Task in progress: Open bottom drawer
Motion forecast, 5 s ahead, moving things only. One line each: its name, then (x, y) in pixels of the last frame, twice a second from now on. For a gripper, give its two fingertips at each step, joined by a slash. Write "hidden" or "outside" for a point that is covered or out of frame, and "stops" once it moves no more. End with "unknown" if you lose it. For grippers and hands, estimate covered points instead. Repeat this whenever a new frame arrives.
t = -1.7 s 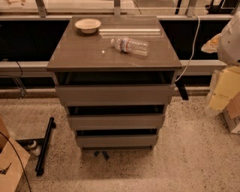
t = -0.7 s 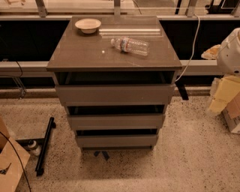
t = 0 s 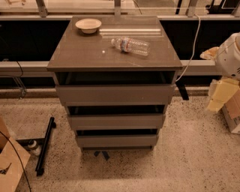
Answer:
robot gripper: (211, 111)/(201, 56) (199, 115)/(194, 63) (188, 119)/(187, 69) (180, 122)/(182, 74) (180, 123)/(182, 76) (179, 125)/(181, 81) (174, 127)/(178, 86) (164, 138)/(173, 99) (157, 145)/(169, 109) (153, 147)/(165, 114) (149, 149)/(160, 118)

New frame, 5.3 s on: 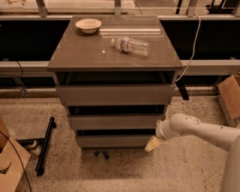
gray drawer: (117, 139) (117, 139) (117, 139) (117, 139) (117, 139) (117, 139) (117, 139) (117, 140) (116, 144) stops
robot gripper: (147, 150)/(157, 121) (146, 154)/(156, 126) (144, 155)/(154, 130) (142, 156)/(151, 132) (139, 156)/(148, 134) (138, 153)/(147, 132) (135, 152)/(144, 131) (134, 149)/(141, 134) (136, 148)/(136, 142) stops

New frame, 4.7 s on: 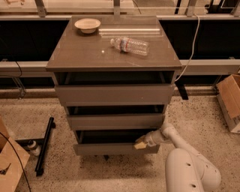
gray drawer: (116, 144) (116, 144) (116, 143) (117, 142) (117, 142) (117, 143) (117, 145) (117, 147) (117, 148) stops
robot gripper: (136, 147)/(136, 141) (135, 147)/(135, 141) (133, 149)/(136, 139) (133, 152)/(140, 136) (135, 154)/(143, 136) (136, 154)/(142, 139) (137, 155)/(141, 144) (138, 156)/(140, 147) (138, 160)/(142, 149) (138, 165)/(144, 150) (138, 167)/(145, 152)

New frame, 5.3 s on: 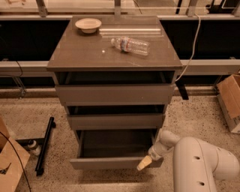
robot gripper: (139, 169)/(145, 153) (139, 169)/(146, 155) (140, 169)/(146, 157) (141, 170)/(146, 158) (140, 171)/(146, 157) (139, 171)/(146, 158) (140, 170)/(146, 158) (143, 170)/(147, 160) (142, 171)/(147, 161) (142, 173)/(147, 161) (141, 174)/(147, 162)

